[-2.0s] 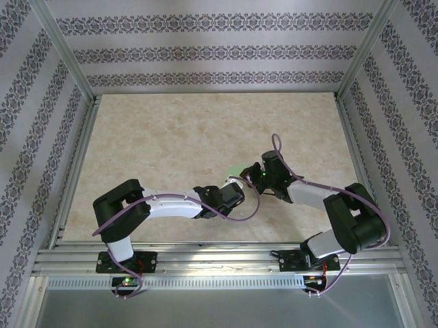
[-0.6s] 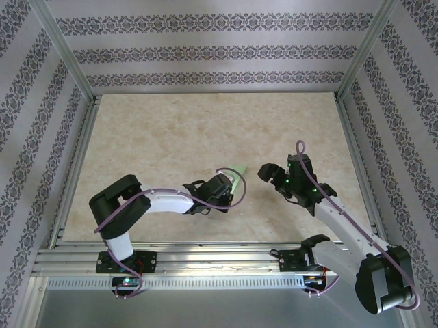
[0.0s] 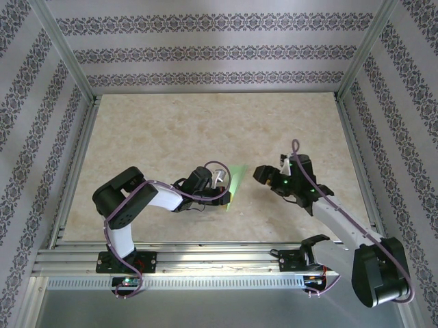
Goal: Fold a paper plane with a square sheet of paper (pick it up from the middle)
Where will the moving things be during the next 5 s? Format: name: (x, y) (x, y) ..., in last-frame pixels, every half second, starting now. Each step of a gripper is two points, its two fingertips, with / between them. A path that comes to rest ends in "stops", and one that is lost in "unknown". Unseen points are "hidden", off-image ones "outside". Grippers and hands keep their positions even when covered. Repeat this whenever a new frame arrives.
robot's left gripper: (232, 198)/(232, 198) (232, 199)/(232, 199) (232, 199)/(232, 199) (232, 199)/(232, 199) (232, 200)/(232, 200) (232, 200)/(232, 200) (231, 204)/(233, 204) (230, 207)/(233, 207) (230, 202)/(233, 202) (231, 197)/(233, 197) (228, 199)/(232, 199)
robot's right gripper: (254, 173)/(265, 181) (234, 184)/(237, 185) (229, 180)/(231, 182) (232, 179)/(234, 180) (234, 180)/(235, 181) stops

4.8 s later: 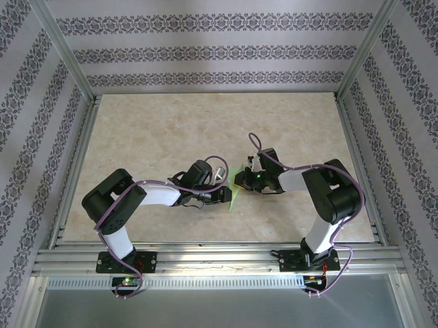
robot's left gripper: (230, 198)/(233, 198) (230, 201)/(232, 200) (233, 202)/(233, 202) (233, 205)/(233, 205) (233, 207)/(234, 207) (233, 210)/(234, 210) (233, 211)/(234, 210) (231, 199)/(233, 199) (240, 194)/(240, 194) (238, 203)/(238, 203) (238, 206)/(238, 206)

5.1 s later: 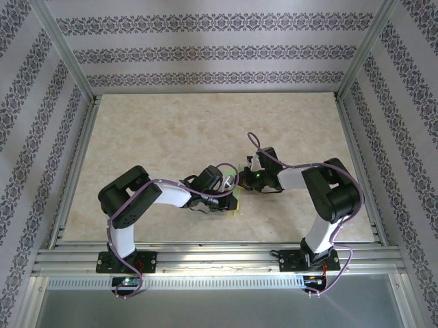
green folded paper plane: (233, 186) (233, 186) (234, 186) (234, 186) (233, 188) (232, 195) stops
robot's left gripper: (238, 208)/(238, 208) (232, 217)/(232, 217) (240, 199)/(240, 199) (238, 195)/(238, 195) (234, 200)/(234, 200) (231, 207)/(231, 207) (230, 208)/(230, 208) (230, 208)/(230, 208) stops
robot's right gripper: (234, 183)/(234, 184) (234, 183)/(234, 184) (234, 183)/(234, 184) (234, 183)/(234, 183) (233, 182)/(235, 183) (241, 180)/(242, 181) (232, 191)/(232, 191) (233, 191)/(233, 191) (237, 182)/(238, 183) (245, 174)/(246, 174) (239, 175)/(239, 175)

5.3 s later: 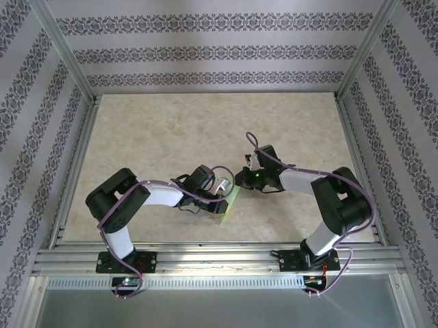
robot's left gripper: (227, 210)/(227, 210) (227, 203)/(227, 203) (235, 198)/(235, 198) (232, 201)/(232, 201) (225, 207)/(225, 207) (226, 205)/(227, 205) (221, 216)/(222, 216) (216, 207)/(217, 207) (206, 195)/(210, 194) (212, 198)/(216, 197) (215, 199)/(219, 198)
robot's right gripper: (234, 182)/(234, 182) (236, 185)/(236, 185) (236, 185)/(236, 185) (236, 185)/(236, 185) (236, 185)/(236, 185) (236, 185)/(236, 185) (236, 185)/(236, 185) (236, 185)/(236, 185) (238, 175)/(241, 176) (242, 185)/(246, 187) (242, 185)/(246, 187)

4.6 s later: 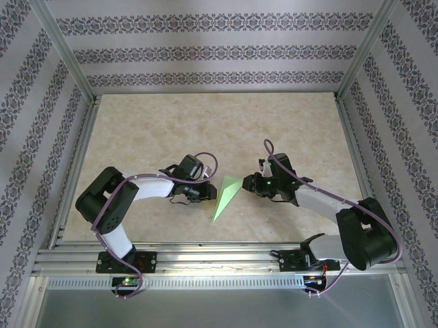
robot's left gripper: (213, 198)/(216, 197) (216, 200)/(219, 199) (217, 196)/(222, 195) (220, 200)/(225, 199) (224, 200)/(226, 200) (222, 193)/(222, 193) (217, 190)/(217, 190) (216, 193)/(217, 193) (216, 195)/(219, 195) (218, 197)/(220, 197) (218, 198)/(220, 198)
robot's right gripper: (242, 185)/(246, 187) (242, 186)/(246, 188) (242, 189)/(245, 191) (242, 189)/(245, 191) (242, 189)/(245, 191) (239, 184)/(244, 187) (222, 181)/(228, 185) (226, 188)/(227, 189) stops

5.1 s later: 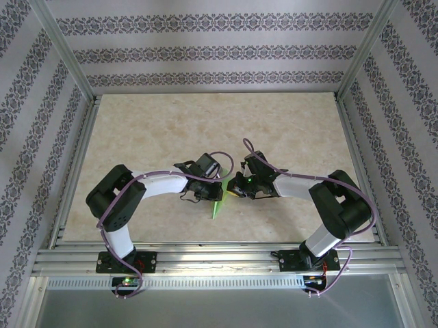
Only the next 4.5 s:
green folded paper plane: (222, 189) (218, 186) (214, 184) (212, 180) (213, 176) (215, 172) (213, 171) stops
robot's left gripper: (218, 198)/(220, 198) (210, 189)/(211, 189) (209, 185)/(210, 185) (209, 185)/(211, 185) (210, 182)/(214, 182) (209, 176)/(216, 176) (206, 176)/(215, 176) (204, 161)/(215, 161) (131, 160)/(156, 155) (129, 162)/(152, 162)
robot's right gripper: (227, 190)/(228, 190) (237, 180)/(243, 184) (243, 186)/(249, 191) (244, 188)/(249, 193) (244, 188)/(249, 193) (247, 183)/(253, 189) (253, 177)/(259, 183) (268, 162)/(280, 167) (286, 157)/(307, 158) (283, 151)/(306, 151)

